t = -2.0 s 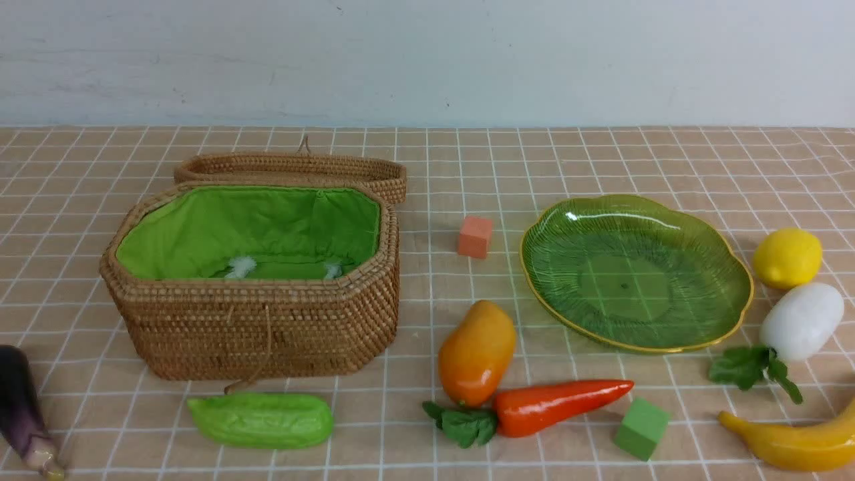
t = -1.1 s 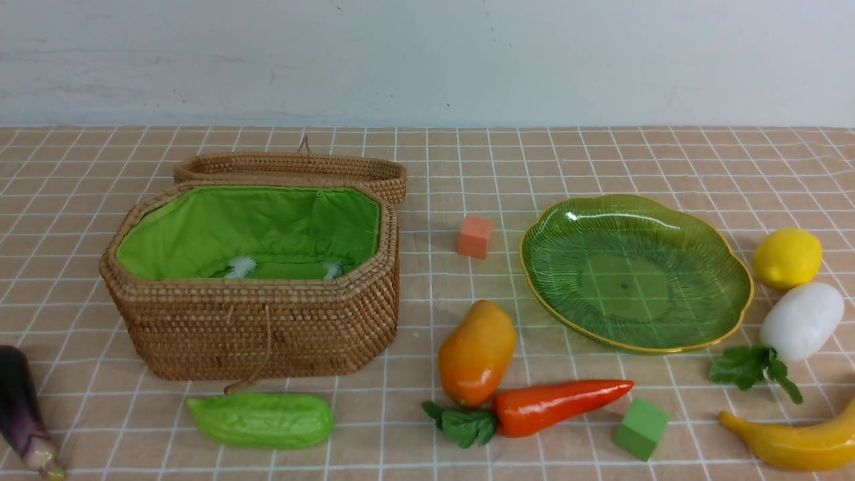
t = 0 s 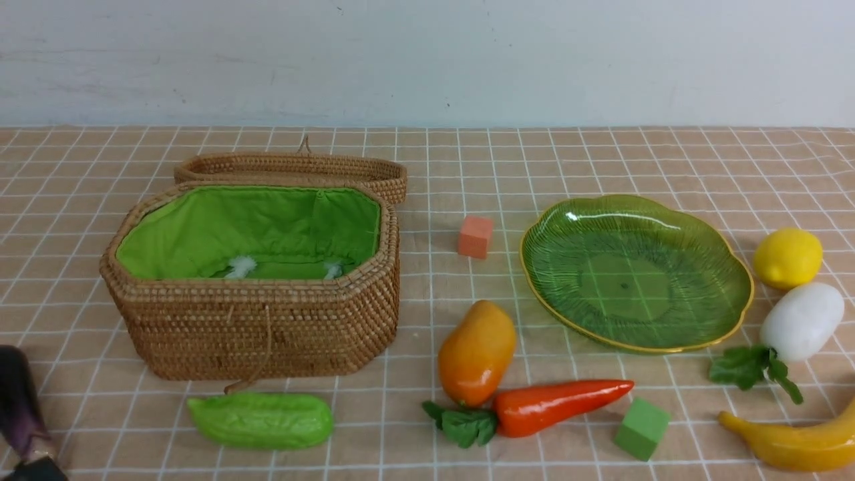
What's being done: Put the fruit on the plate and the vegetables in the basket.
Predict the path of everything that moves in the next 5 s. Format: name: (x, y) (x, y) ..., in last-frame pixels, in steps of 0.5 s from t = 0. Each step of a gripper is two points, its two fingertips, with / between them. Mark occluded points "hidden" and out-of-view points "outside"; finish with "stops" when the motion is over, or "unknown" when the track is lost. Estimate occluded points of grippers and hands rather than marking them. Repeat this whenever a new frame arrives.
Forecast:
purple eggplant: (21, 408) (21, 408) (21, 408) (21, 408) (10, 416) (54, 330) (170, 160) (252, 210) (286, 278) stops
robot's left gripper: (48, 476)/(48, 476) (93, 468)/(93, 468) (1, 420)/(1, 420) outside outside/(44, 404) outside/(3, 347) (175, 149)/(202, 184) (226, 143)/(257, 202) (264, 250)/(273, 258) (278, 402)/(290, 460) (277, 384)/(284, 453)

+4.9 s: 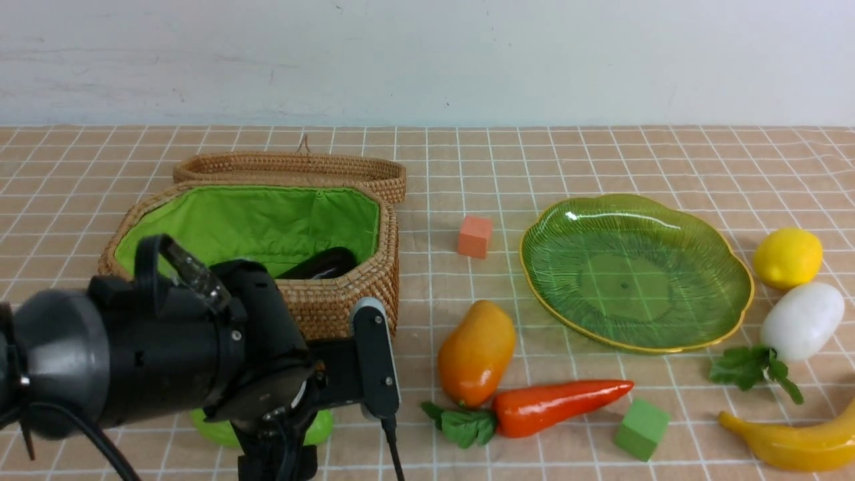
green bitter gourd: (262, 420) (256, 444) (247, 454) (235, 187) (238, 187) hidden hidden hidden hidden (327, 270) (327, 270)
orange mango: (477, 353) (477, 353) (477, 353) (477, 353) (477, 353) (475, 351) (472, 350) (466, 347) (487, 308) (584, 272) (632, 264)
robot's left gripper: (279, 383)/(286, 457) (283, 414)/(292, 479) (277, 433)/outside (264, 155)/(291, 213) (261, 157)/(283, 206) (259, 228)/(308, 268) (477, 310)/(505, 323) (454, 309)/(503, 345) (463, 311)/(507, 342) (619, 202)/(671, 221) (610, 223)/(672, 247)

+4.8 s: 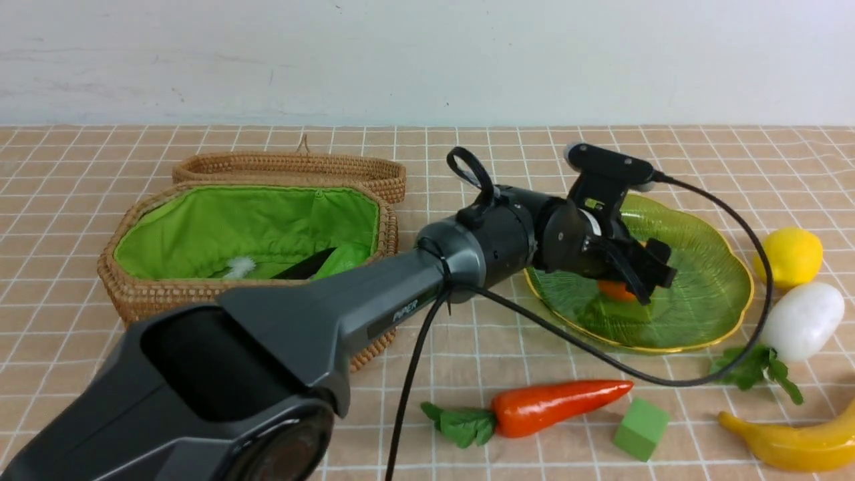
orange mango: (624, 261) (648, 272) (660, 278) (659, 277) (657, 277) (656, 276) (640, 274) (645, 275) (639, 274) stops
carrot with green leaves: (534, 408) (534, 408) (506, 364) (445, 272) (378, 188) (250, 225) (271, 255) stops
yellow banana: (808, 440) (808, 440) (808, 440) (808, 440) (808, 440) (808, 440) (808, 440) (808, 440) (811, 440) (838, 456) (764, 361)
robot's left gripper: (604, 247)/(662, 271) (568, 259)/(602, 281) (530, 381)/(561, 436) (509, 378)/(526, 413) (349, 171)/(366, 215) (242, 209)/(263, 251) (292, 169)/(305, 177) (272, 377)/(272, 377) (229, 464)/(229, 464) (237, 449)/(237, 449) (242, 437)/(242, 437)
robot's right gripper: outside outside outside outside outside outside outside outside outside (845, 431)/outside (739, 233)/(773, 237)

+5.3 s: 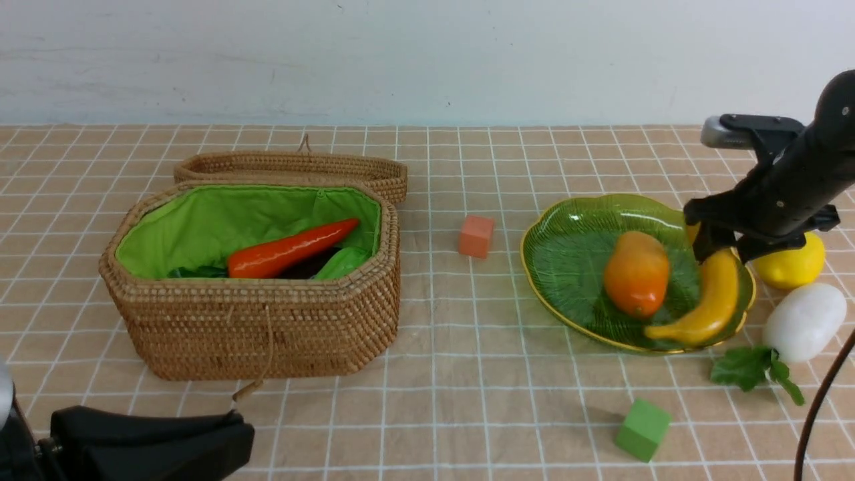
yellow banana: (711, 294) (678, 294) stops
white radish with leaves: (794, 335) (798, 337) (798, 330) (720, 212) (295, 104) (213, 257) (200, 266) stops
yellow lemon: (788, 258) (787, 257) (786, 257) (793, 262) (795, 263) (795, 263) (795, 263) (795, 263) (790, 258) (720, 175) (611, 238)
robot's left gripper: (242, 436)/(242, 436) (242, 435)/(242, 435) (242, 435)/(242, 435) (217, 410)/(217, 410) (51, 309)/(51, 309) (100, 291)/(100, 291) (194, 258)/(194, 258) (187, 283)/(187, 283) (188, 289)/(190, 289) stops
robot's right gripper: (697, 252)/(738, 253) (789, 265)/outside (767, 332)/(823, 358) (777, 265)/(839, 277) (254, 155)/(292, 109) (236, 195)/(279, 135) (784, 130)/(803, 127) (788, 228)/(853, 260) (760, 262)/(812, 288) (700, 170)/(754, 180) (560, 254)/(612, 243)

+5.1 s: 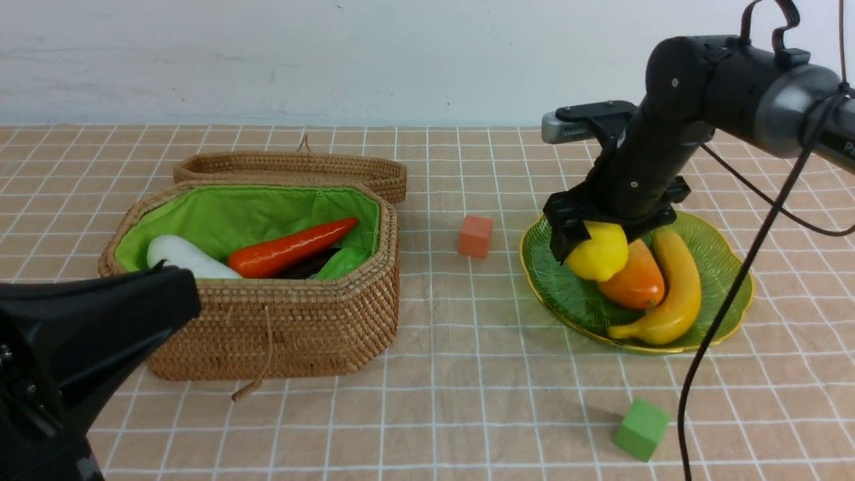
yellow lemon: (596, 250) (577, 267) stops
robot's left gripper: (188, 288)/(190, 289) (143, 277)/(147, 279) (51, 399)/(55, 402) (50, 397)/(55, 402) (49, 396)/(56, 402) (41, 393)/(50, 400) (35, 392)/(46, 399) (11, 386)/(21, 390) outside outside outside
robot's right gripper: (559, 254)/(614, 242) (637, 182)/(677, 174) outside outside outside outside stops

